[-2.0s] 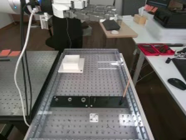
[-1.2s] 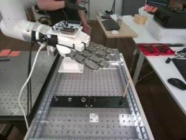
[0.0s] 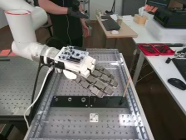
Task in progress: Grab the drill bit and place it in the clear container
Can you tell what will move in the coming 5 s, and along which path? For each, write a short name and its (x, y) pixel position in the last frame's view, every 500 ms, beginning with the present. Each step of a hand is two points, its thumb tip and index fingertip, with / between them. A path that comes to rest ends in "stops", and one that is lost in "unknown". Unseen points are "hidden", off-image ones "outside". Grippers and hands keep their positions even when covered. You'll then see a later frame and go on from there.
five-fingered robot hand: (92, 82)/(115, 80) (94, 83)/(109, 78) (97, 86)/(107, 82) (101, 89)/(109, 86) (104, 92)/(112, 91) (107, 96)/(113, 95) (108, 98)/(113, 97) (109, 98)/(113, 97) (110, 99)/(112, 98) stops
human hand in black glove on the left: (83, 15)/(88, 17) (85, 16)/(88, 18) (86, 19)/(89, 20) (87, 21)/(90, 22) (88, 23)/(91, 25) (89, 26)/(93, 27) (90, 27)/(93, 28) stops

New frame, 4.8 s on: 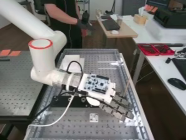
small dark drill bit: hidden hidden hidden hidden hidden (107, 45) (108, 49) (110, 54) (112, 59) (112, 61) (111, 64)
five-fingered robot hand: (110, 99)/(111, 98) (111, 95)/(112, 94) (112, 92)/(113, 91) (111, 80)/(113, 79) (108, 63)/(111, 63) (106, 47)/(109, 46) (107, 47)/(110, 47) (109, 53)/(112, 52) (110, 57)/(113, 56) (109, 57)/(117, 55) (106, 50)/(122, 45)
human hand in black glove on the left: (92, 28)/(94, 29) (91, 25)/(93, 26) (90, 22)/(93, 23) (91, 18)/(93, 19) (91, 13)/(94, 14) (92, 8)/(94, 8) (92, 9)/(95, 10) (93, 12)/(95, 13) (93, 15)/(96, 15) (92, 14)/(97, 14) (90, 7)/(96, 7)

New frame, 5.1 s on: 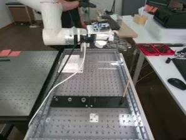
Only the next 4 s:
five-fingered robot hand: (105, 49)/(124, 42) (98, 38)/(126, 30) (89, 35)/(120, 26) (87, 34)/(119, 20) stops

